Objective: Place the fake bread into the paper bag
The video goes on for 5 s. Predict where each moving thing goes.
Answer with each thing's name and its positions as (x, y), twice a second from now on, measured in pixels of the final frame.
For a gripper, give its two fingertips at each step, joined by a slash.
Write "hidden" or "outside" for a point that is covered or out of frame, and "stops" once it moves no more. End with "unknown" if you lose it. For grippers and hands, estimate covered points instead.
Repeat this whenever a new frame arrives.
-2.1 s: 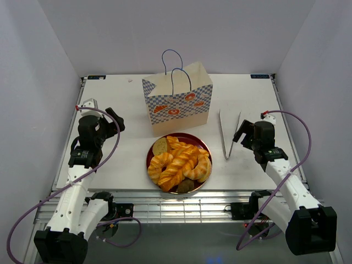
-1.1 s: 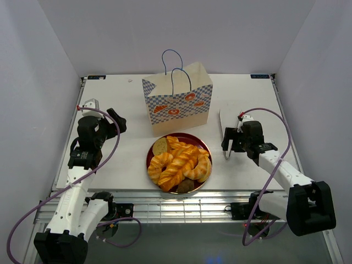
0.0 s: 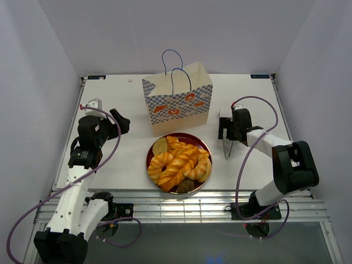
metal tongs: (229, 134) (229, 134) (229, 134) (229, 134) (228, 134) (228, 134) (231, 132) (233, 128) (234, 129) (233, 134) (232, 142)
robot's right gripper: (220, 135)/(237, 136) (220, 135)/(235, 135) (221, 136)/(235, 137) (222, 135)/(235, 137) (220, 135)/(234, 137) (222, 135)/(234, 137) (224, 139)/(235, 141) (227, 135)/(239, 135) (228, 133)/(240, 133) (227, 134)/(238, 133) (225, 144)/(236, 142)

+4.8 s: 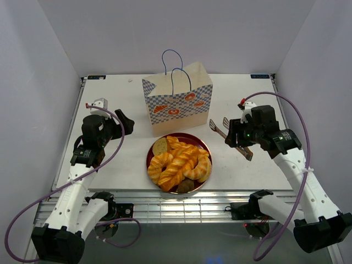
metal tongs: (232, 139) (230, 150) (229, 163) (228, 166) (227, 164) (227, 149) (226, 121) (219, 75) (221, 58) (215, 77) (214, 83)
crescent croissant: (198, 168) (198, 168) (198, 168) (198, 168) (197, 162) (196, 145) (191, 115) (185, 63) (194, 45) hidden hidden
robot's right gripper: (226, 141)/(236, 139) (224, 153)/(234, 151) (223, 167)/(231, 164) (221, 170)/(229, 168) (221, 173)/(224, 172) (222, 154)/(225, 153) (220, 122)/(223, 121) (214, 75)/(217, 74) (217, 60)/(220, 60) (207, 90)/(213, 90) (207, 83)/(216, 83)

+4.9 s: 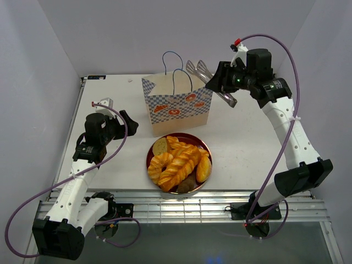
metal tongs: (212, 83) (222, 85) (227, 128) (228, 156) (227, 168) (229, 173) (231, 173) (230, 174) (227, 175) (227, 171) (230, 166)
oval bread roll: (204, 169) (204, 169) (204, 169) (204, 169) (204, 169) (204, 169) (204, 169) (204, 169) (204, 169) (204, 164) (207, 157)
robot's right gripper: (206, 85)/(215, 85) (215, 87)/(224, 85) (223, 133)/(233, 130) (223, 161)/(231, 158) (222, 169)/(229, 166) (222, 180)/(228, 176) (225, 175)/(234, 172) (223, 177)/(232, 175) (221, 179)/(229, 177) (222, 177)/(227, 175) (225, 167)/(231, 166)

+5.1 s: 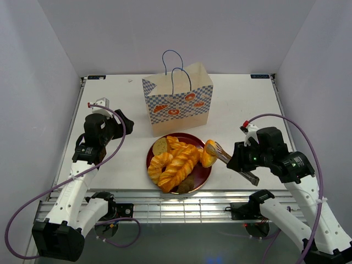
metal tongs: (233, 163) (235, 129) (226, 86) (212, 82) (209, 85) (222, 87) (231, 130) (224, 159) (221, 165) (218, 166) (215, 164)
oval bread roll: (209, 153) (211, 114) (207, 70) hidden hidden hidden hidden hidden hidden hidden hidden
robot's right gripper: (227, 165)/(233, 164) (231, 137)/(237, 136) (224, 84)/(231, 83) (203, 83)/(211, 82) (200, 87)/(212, 86) (213, 87)/(225, 85) (224, 133)/(235, 130) (218, 162)/(227, 159) (216, 168)/(224, 165) (213, 170)/(222, 167) (210, 169)/(219, 166)

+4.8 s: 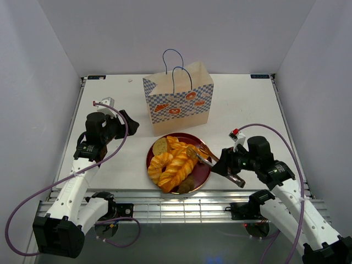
metal tongs: (216, 165) (213, 163) (213, 165) (214, 159) (215, 148) (215, 133) (213, 109) (209, 77) (216, 63) (228, 58) (227, 71)
large braided loaf: (179, 168) (179, 168) (179, 168) (179, 165) (179, 156) (176, 139) (172, 113) (166, 79) (175, 61) (190, 53) (190, 67)
robot's right gripper: (211, 169)/(219, 166) (208, 167)/(215, 164) (209, 168)/(213, 167) (210, 161)/(213, 160) (211, 151)/(214, 150) (212, 136)/(215, 134) (210, 111)/(213, 109) (204, 79)/(208, 78) (215, 53)/(219, 53) (230, 50)/(234, 50) (225, 73)/(228, 73)

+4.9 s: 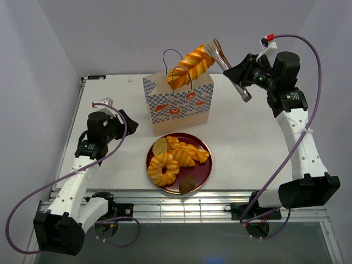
metal tongs: (228, 71) (221, 74) (213, 79) (208, 84) (209, 82) (215, 83) (223, 98) (218, 145) (215, 159) (212, 167) (209, 166)
large braided loaf: (191, 67) (185, 72) (178, 78) (175, 90) hidden hidden hidden hidden hidden hidden hidden
robot's right gripper: (225, 71)/(229, 71) (222, 75)/(226, 74) (211, 80)/(214, 79) (203, 89)/(208, 88) (202, 87)/(211, 85) (208, 83)/(218, 81) (219, 101)/(228, 98) (213, 150)/(219, 147) (210, 168)/(216, 165) (207, 171)/(214, 168) (204, 171)/(210, 166)

